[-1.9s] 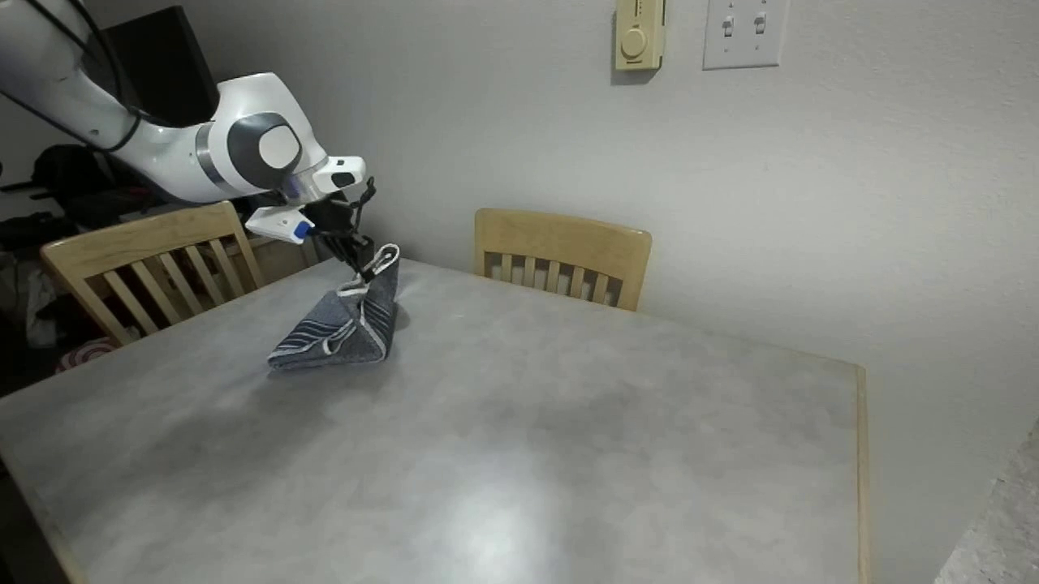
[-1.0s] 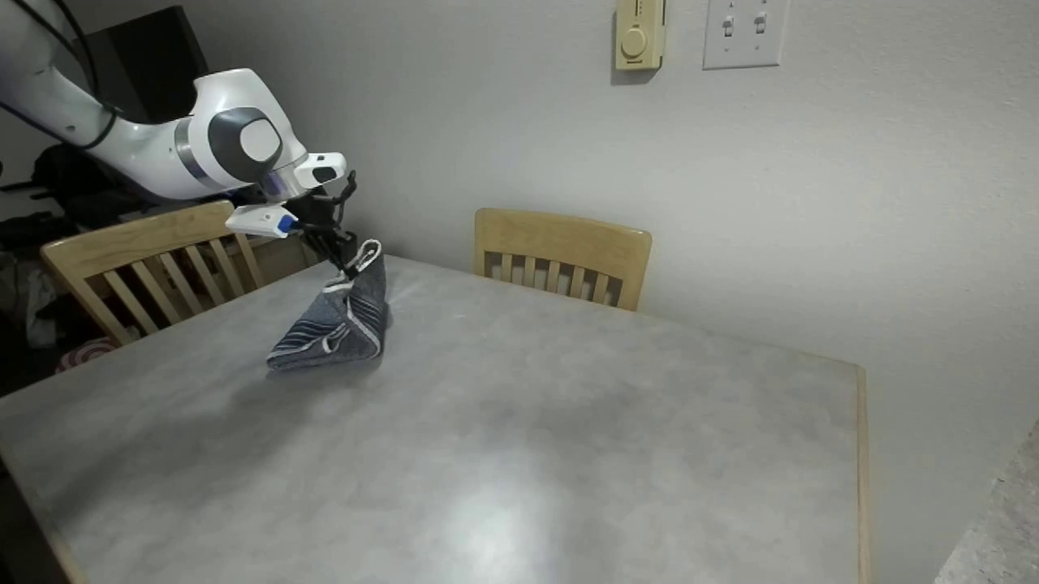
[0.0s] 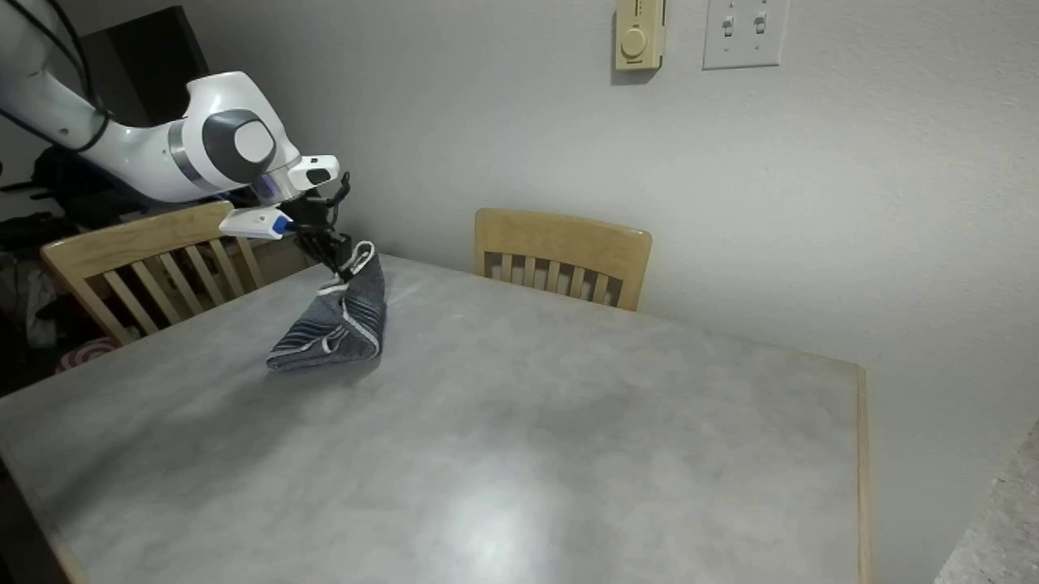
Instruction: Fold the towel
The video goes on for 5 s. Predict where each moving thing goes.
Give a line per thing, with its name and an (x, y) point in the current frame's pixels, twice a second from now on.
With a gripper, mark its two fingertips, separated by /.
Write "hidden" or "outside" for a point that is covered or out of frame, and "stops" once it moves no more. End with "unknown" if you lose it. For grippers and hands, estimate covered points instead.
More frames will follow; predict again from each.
blue striped towel: (338, 320) (337, 319) (322, 315) (312, 315) (297, 316) (288, 320) (279, 323) stops
gripper: (348, 278)/(345, 278) (346, 276)/(342, 276) (327, 269)/(324, 269) (309, 275)/(307, 274) (297, 276)/(295, 274) (278, 283)/(276, 281) stops

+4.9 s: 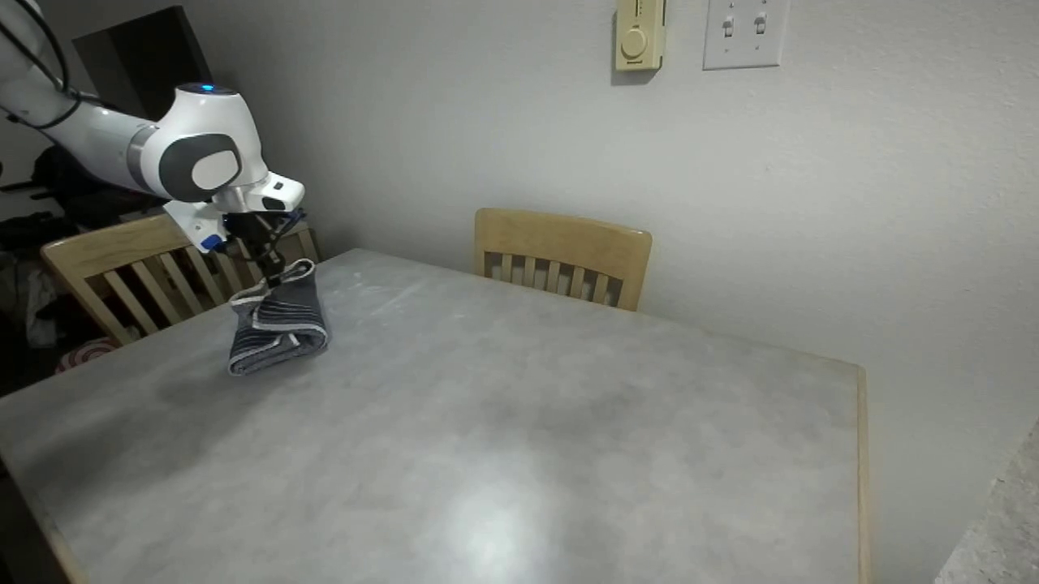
gripper: (276, 284)/(274, 282) (279, 285)/(268, 275) (285, 281)/(262, 260) (329, 245)/(307, 236) (347, 245)/(340, 243) (338, 275)/(338, 275) (325, 287)/(325, 286) (299, 284)/(298, 284) (283, 284)/(283, 284) (277, 302)/(277, 301) (268, 303)/(268, 303)

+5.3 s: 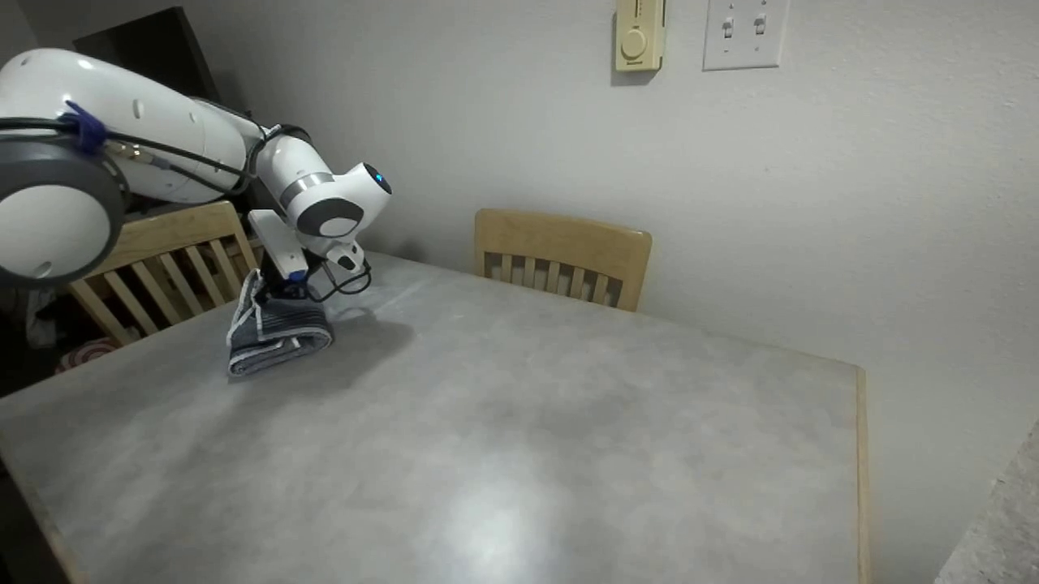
blue striped towel: (276, 324) (276, 325) (276, 326) (274, 330) (277, 332) (281, 331) (283, 328) (295, 320) (308, 310) stops
gripper: (262, 302)/(262, 301) (267, 303)/(267, 302) (268, 309)/(268, 308) (258, 319)/(258, 318) (264, 320)/(264, 319) (272, 317)/(272, 317) (273, 316)/(273, 315) (298, 302)/(292, 296) (327, 292)/(313, 274) (338, 281)/(324, 258) (335, 272)/(322, 249)

